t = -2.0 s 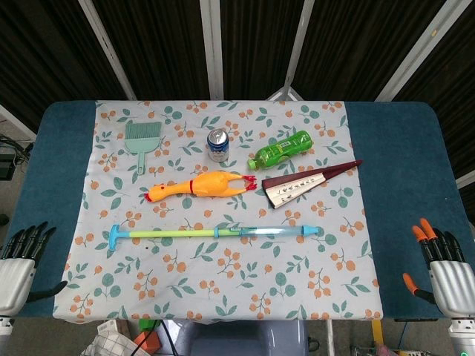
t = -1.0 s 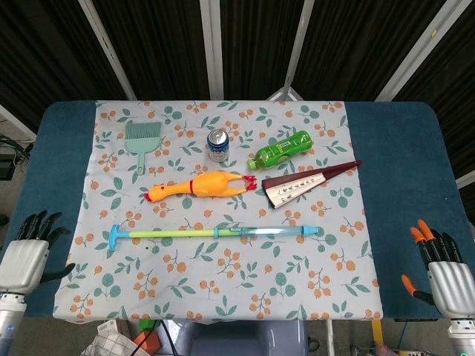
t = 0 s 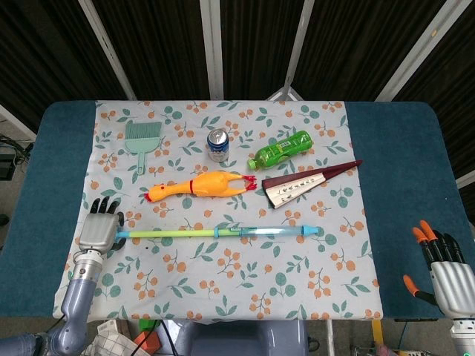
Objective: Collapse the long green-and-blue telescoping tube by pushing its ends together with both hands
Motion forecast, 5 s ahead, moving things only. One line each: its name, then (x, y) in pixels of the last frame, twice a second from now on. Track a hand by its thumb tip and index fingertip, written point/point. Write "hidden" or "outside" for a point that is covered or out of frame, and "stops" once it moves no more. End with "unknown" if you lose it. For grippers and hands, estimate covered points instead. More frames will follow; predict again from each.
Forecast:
green-and-blue telescoping tube: (213, 233) (213, 233) (213, 233) (215, 231) (224, 230) (228, 230) (226, 230) (223, 230) stops
left robot hand: (125, 238)/(122, 225) (130, 238)/(127, 227) (131, 239)/(128, 229) (132, 237)/(129, 228) (140, 236)/(137, 227) (143, 236)/(141, 228) (140, 237)/(138, 228) (138, 236)/(136, 228) (136, 235)/(134, 227) stops
right robot hand: (405, 276)/(414, 228) (405, 277)/(415, 228) (406, 277)/(416, 228) (405, 276)/(414, 228) (358, 266)/(358, 218) (312, 251)/(309, 207) (302, 238)/(304, 201) (314, 241)/(310, 211) (312, 239)/(309, 212) (313, 238)/(310, 216) (313, 238)/(311, 221)

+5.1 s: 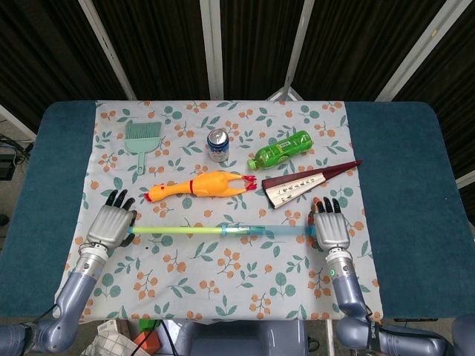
green-and-blue telescoping tube: (220, 231) (219, 228) (226, 231) (236, 235) (246, 240) (247, 241) (243, 243) (243, 246) stops
left robot hand: (133, 234)/(131, 225) (132, 233)/(130, 224) (141, 235)/(140, 226) (154, 238)/(152, 229) (163, 239)/(161, 230) (166, 242)/(164, 233) (166, 240)/(164, 231) (170, 243)/(168, 233) (178, 244)/(176, 235) (180, 242)/(178, 233) (184, 243)/(182, 234)
right robot hand: (313, 239)/(311, 222) (315, 236)/(312, 221) (314, 238)/(311, 224) (306, 243)/(302, 225) (300, 250)/(296, 229) (298, 249)/(294, 233) (292, 254)/(289, 237) (285, 257)/(282, 240) (281, 256)/(278, 241) (272, 255)/(269, 239) (263, 256)/(259, 240)

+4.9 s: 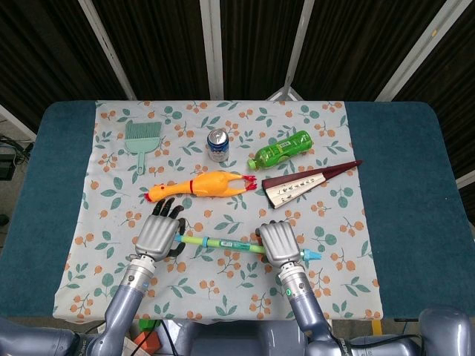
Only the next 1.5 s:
green-and-blue telescoping tube: (240, 246) (243, 245) (232, 241) (229, 241)
left robot hand: (183, 243)/(181, 234) (186, 243)/(184, 234) (174, 248)/(176, 212) (151, 248)/(151, 204)
right robot hand: (263, 257)/(260, 240) (260, 256)/(257, 240) (269, 250)/(261, 212) (298, 243)/(292, 201)

